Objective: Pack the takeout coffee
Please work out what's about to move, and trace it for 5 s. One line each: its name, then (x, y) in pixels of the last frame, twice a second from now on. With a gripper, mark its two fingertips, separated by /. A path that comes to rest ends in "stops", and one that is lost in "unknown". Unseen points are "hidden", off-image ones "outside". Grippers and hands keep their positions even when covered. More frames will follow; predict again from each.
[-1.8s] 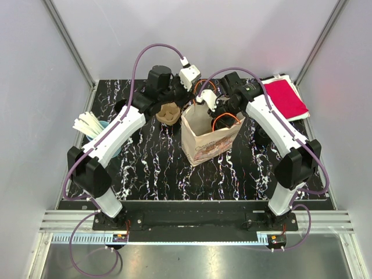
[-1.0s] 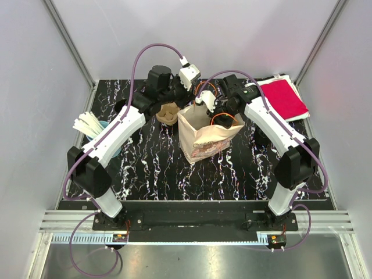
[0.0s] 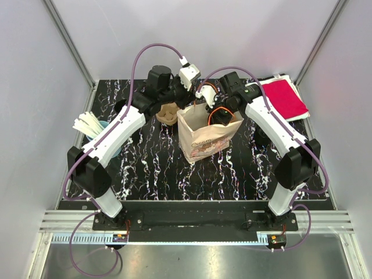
robot's right gripper: (215, 123)/(215, 123) (215, 118)/(215, 118) (214, 115)/(214, 115) (213, 116)/(213, 116) (215, 119)/(215, 119) (214, 118)/(214, 118) (214, 120)/(214, 120) stops

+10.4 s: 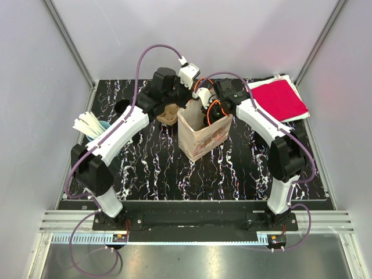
robot's left gripper: (193, 96)/(193, 96) (193, 96)/(193, 96) (191, 95)/(191, 95) (188, 92)/(188, 92) (185, 90)/(185, 90) (184, 88)/(184, 88) (183, 87)/(183, 87) (183, 86)/(183, 86) (185, 87)/(185, 87) (188, 88)/(188, 88) (189, 89)/(189, 89)

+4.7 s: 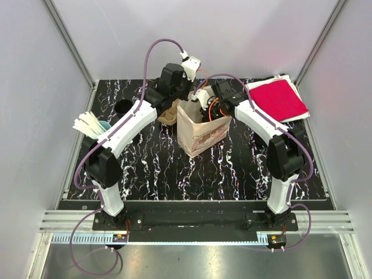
paper bag with orange handles: (203, 121) (203, 121) (203, 121) (204, 122) (208, 127) (210, 130) (210, 131) (210, 129) (211, 125) (212, 122) (212, 122)
black lidded coffee cup: (212, 124) (211, 125) (211, 125) hidden hidden (218, 132) (219, 132) (219, 132) (220, 132) hidden (223, 130)
robot's left gripper: (188, 88)/(188, 88) (190, 90)/(190, 90) (190, 90)/(190, 90) (191, 90)/(191, 90) (192, 91)/(192, 91) (194, 91)/(197, 93) (198, 92)/(204, 97) (209, 85)/(209, 86) (214, 83)/(214, 83) (203, 80)/(216, 94) (124, 67)/(149, 80)
robot's right gripper: (208, 125)/(208, 125) (208, 125)/(208, 125) (207, 127)/(208, 125) (206, 131)/(211, 122) (208, 129)/(216, 115) (211, 121)/(221, 106) (215, 110)/(227, 95) (228, 97)/(246, 81) (246, 92)/(266, 79) (250, 95)/(272, 83) (253, 102)/(275, 91)

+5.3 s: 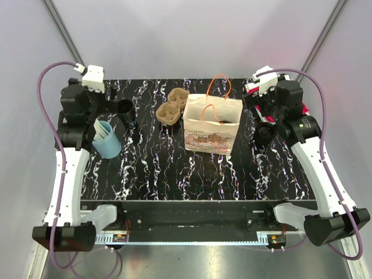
white wrapped straw: (100, 124) (100, 124) (100, 124) (100, 124) (100, 124) (100, 124) (101, 125) (105, 123) (108, 114) (130, 87) (175, 63)
robot's left gripper: (88, 92)/(113, 96) (79, 108)/(98, 107) (87, 98)/(102, 99) (88, 100)/(100, 103) (86, 107)/(98, 110) (89, 111)/(92, 112) (93, 112)/(93, 112) (98, 108)/(98, 108) (101, 92)/(101, 92) (119, 64)/(119, 64) (166, 41)/(166, 41)
robot's right gripper: (251, 105)/(272, 94) (248, 109)/(269, 99) (247, 111)/(268, 101) (247, 111)/(268, 101) (246, 111)/(267, 101) (246, 112)/(267, 102) (246, 112)/(267, 102) (246, 112)/(267, 102) (247, 112)/(268, 102) (249, 105)/(271, 95) (252, 104)/(275, 93)

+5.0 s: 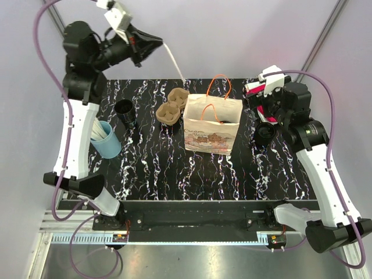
white wrapped straw: (174, 63) (197, 81) (209, 97) (210, 102) (209, 107) (217, 114) (221, 117) stops
robot's left gripper: (162, 39)/(162, 39) (199, 61)/(199, 61) (207, 75)/(207, 75) (210, 79)/(210, 79) (210, 86)/(210, 86) (203, 100)/(204, 102) (171, 86)/(184, 104) (133, 88)/(153, 100) (116, 84)/(139, 91) (89, 68)/(117, 72) (86, 76)/(114, 78)
robot's right gripper: (252, 103)/(275, 93) (253, 107)/(275, 97) (253, 109)/(275, 99) (253, 111)/(275, 101) (253, 112)/(275, 102) (252, 112)/(274, 102) (251, 113)/(273, 103) (250, 114)/(271, 104) (264, 98)/(290, 91) (282, 80)/(313, 78) (286, 89)/(317, 87)

